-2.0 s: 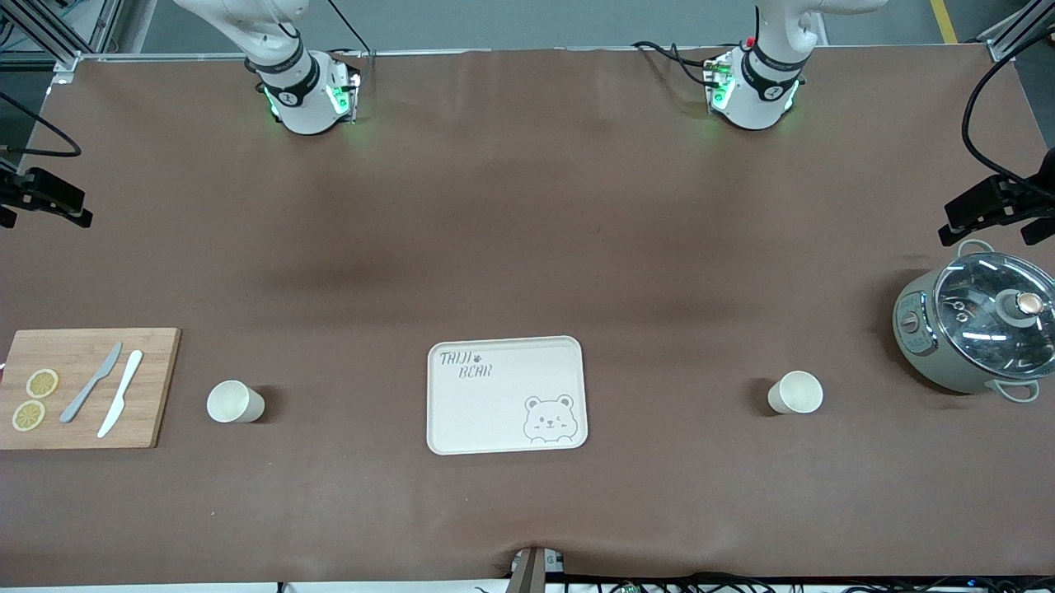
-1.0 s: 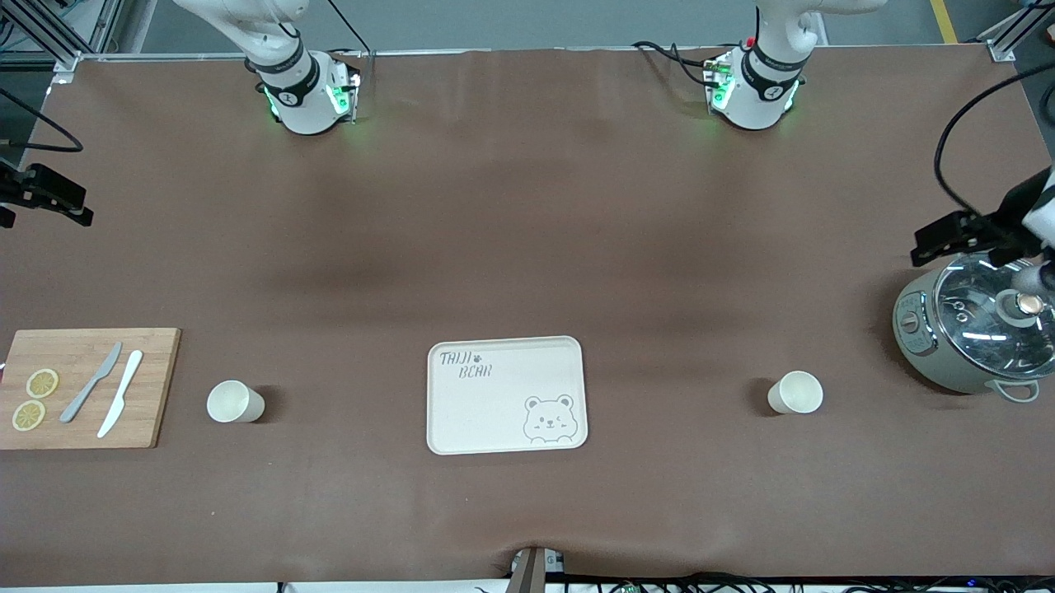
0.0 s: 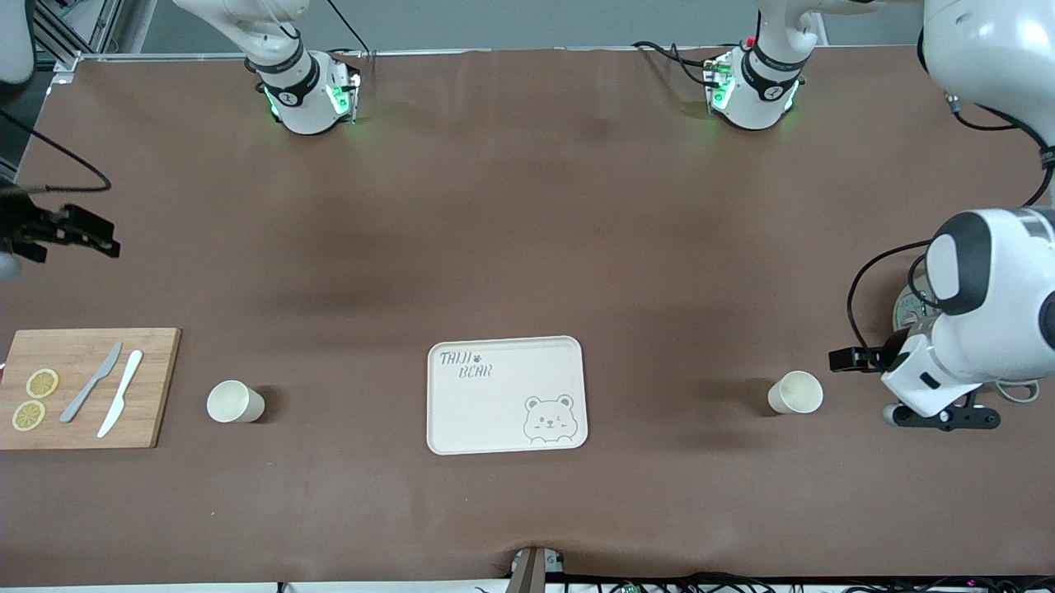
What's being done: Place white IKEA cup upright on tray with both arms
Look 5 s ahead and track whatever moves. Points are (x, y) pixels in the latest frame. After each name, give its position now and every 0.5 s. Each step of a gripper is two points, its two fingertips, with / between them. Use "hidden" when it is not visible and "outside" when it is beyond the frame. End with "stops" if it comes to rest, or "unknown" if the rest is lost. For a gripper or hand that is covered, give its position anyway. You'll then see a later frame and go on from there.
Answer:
white cup: (795, 392) (795, 392) (795, 392) (795, 392) (793, 391) (790, 393) (768, 396) (715, 393) (652, 384) (597, 379) (568, 376)
robot's left gripper: (836, 366)/(893, 367) (814, 379)/(866, 381) (800, 390)/(848, 392) (787, 391)/(830, 393) (801, 392)/(809, 393) (805, 396)/(807, 396) (786, 401)/(788, 402) (727, 395)/(728, 395) (662, 382)/(664, 381) (610, 379)/(612, 379) (575, 373)/(577, 373)
robot's right gripper: (48, 257)/(116, 252) (83, 324)/(143, 321) (130, 362)/(181, 361) (157, 383)/(204, 383) (169, 395)/(215, 395) (181, 403)/(225, 403) (190, 402)/(232, 402) (195, 403)/(234, 404) (210, 404)/(228, 405) (219, 405)/(221, 405) (220, 405)/(222, 405)

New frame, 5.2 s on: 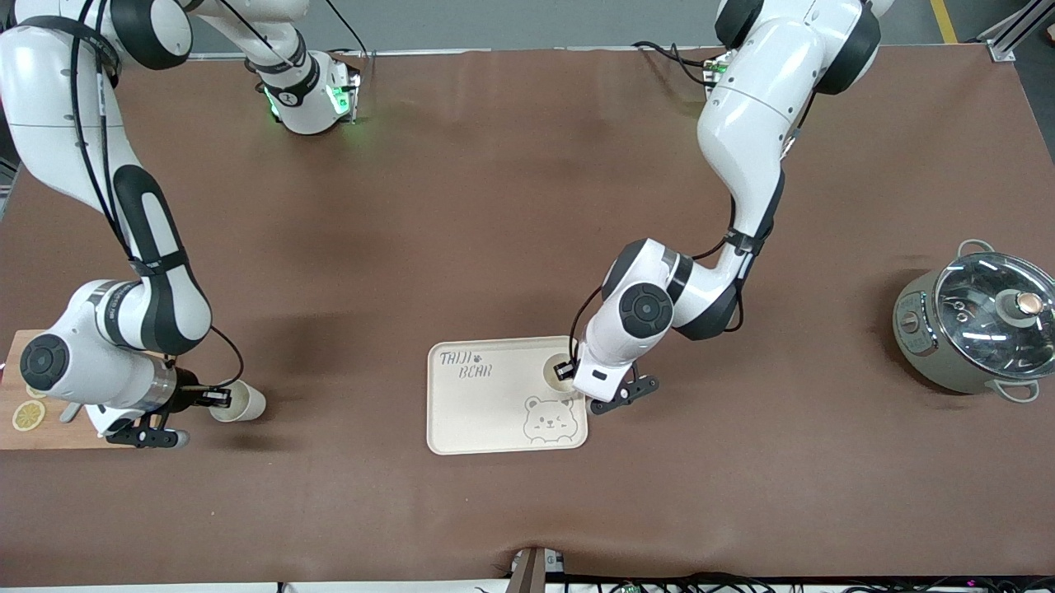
white cup: (237, 400) (283, 397) (357, 389) (406, 382) (429, 381) (439, 381) (444, 381) stops
robot's left gripper: (575, 372)/(576, 371) (570, 373)/(580, 369) (561, 376)/(600, 359) (584, 370)/(628, 350) (628, 360)/(680, 346) (714, 343)/(772, 333) (802, 331)/(863, 326) (878, 325)/(941, 320) (897, 285)/(962, 280) (909, 271)/(975, 267) (912, 267)/(981, 266)
robot's right gripper: (226, 402)/(227, 402) (271, 392)/(272, 393) (347, 379)/(348, 379) (399, 375)/(400, 376) (426, 372)/(427, 373) (436, 373)/(437, 374) (438, 375)/(440, 376) (431, 370)/(446, 382) (412, 361)/(448, 386) (339, 291)/(389, 314) (97, 146)/(164, 156)

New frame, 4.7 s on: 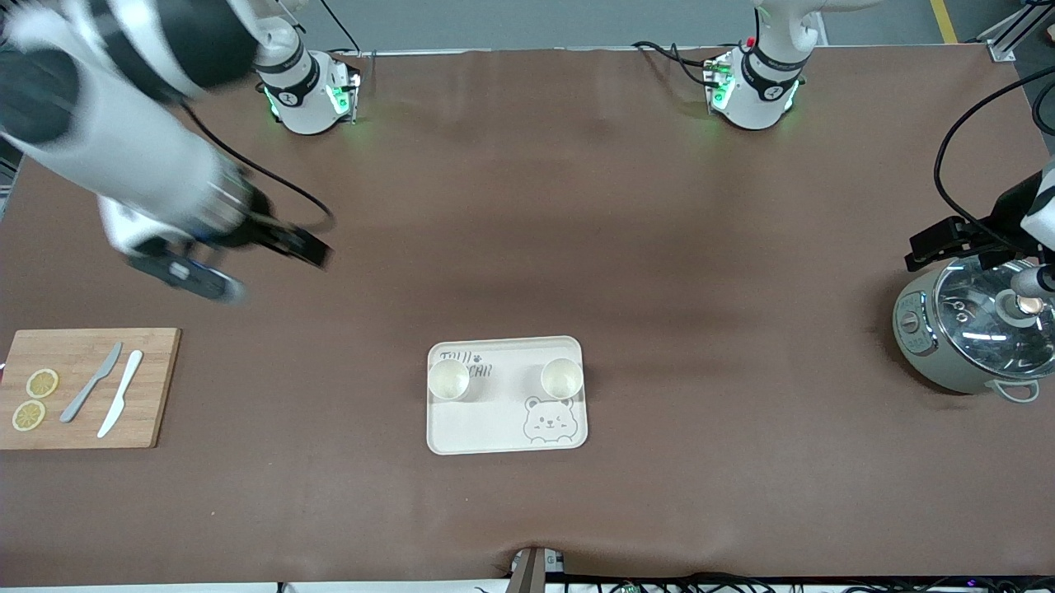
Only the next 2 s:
robot's right gripper: (264, 237)/(320, 258) (21, 122)/(90, 131) (29, 197)/(94, 203) stops

